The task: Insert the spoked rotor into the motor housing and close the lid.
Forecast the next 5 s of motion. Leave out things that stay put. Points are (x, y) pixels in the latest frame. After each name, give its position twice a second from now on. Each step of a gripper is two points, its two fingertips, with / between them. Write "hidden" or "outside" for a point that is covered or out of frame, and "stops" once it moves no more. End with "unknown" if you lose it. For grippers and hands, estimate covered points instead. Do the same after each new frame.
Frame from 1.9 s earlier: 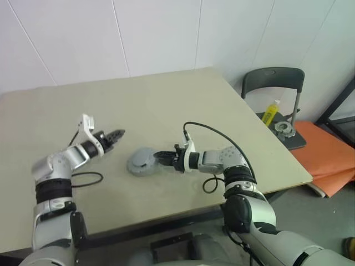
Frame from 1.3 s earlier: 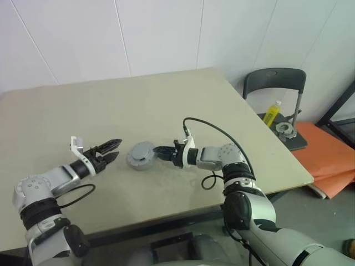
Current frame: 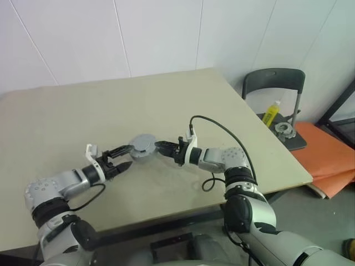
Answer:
grey round motor housing with lid: (143, 147) (142, 145) (141, 143) (132, 140) (99, 140) (68, 146) (64, 151) (64, 159) stops
left gripper: (134, 147)/(133, 162) (138, 140)/(135, 154) (142, 135)/(138, 149) (131, 132)/(129, 145) (97, 131)/(99, 144) (69, 138)/(73, 149) (70, 143)/(74, 153) (81, 146)/(87, 150) (106, 127)/(127, 125) (125, 135)/(143, 144) (131, 133)/(147, 145)
right gripper: (155, 144)/(157, 150) (154, 141)/(156, 149) (152, 138)/(155, 148) (145, 137)/(151, 147) (140, 145)/(145, 149) (143, 152)/(146, 153) (144, 154)/(146, 156) (149, 154)/(149, 155) (167, 146)/(159, 150) (191, 133)/(177, 143) (192, 132)/(179, 142)

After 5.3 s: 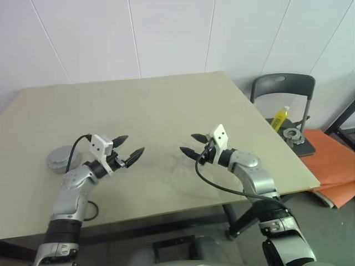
left gripper: (129, 136)/(145, 147) (126, 135)/(142, 147) (125, 134)/(141, 146) (125, 134)/(141, 146) (126, 134)/(142, 146) (127, 134)/(143, 146) (128, 134)/(144, 146) (128, 132)/(144, 145) (132, 132)/(148, 145) (144, 129)/(158, 143) (155, 127)/(168, 141)
right gripper: (191, 135)/(180, 147) (191, 135)/(180, 148) (191, 134)/(180, 147) (191, 133)/(180, 146) (191, 132)/(180, 146) (191, 133)/(180, 146) (191, 133)/(181, 146) (192, 132)/(182, 146) (194, 133)/(183, 146) (205, 134)/(193, 146) (215, 136)/(201, 147)

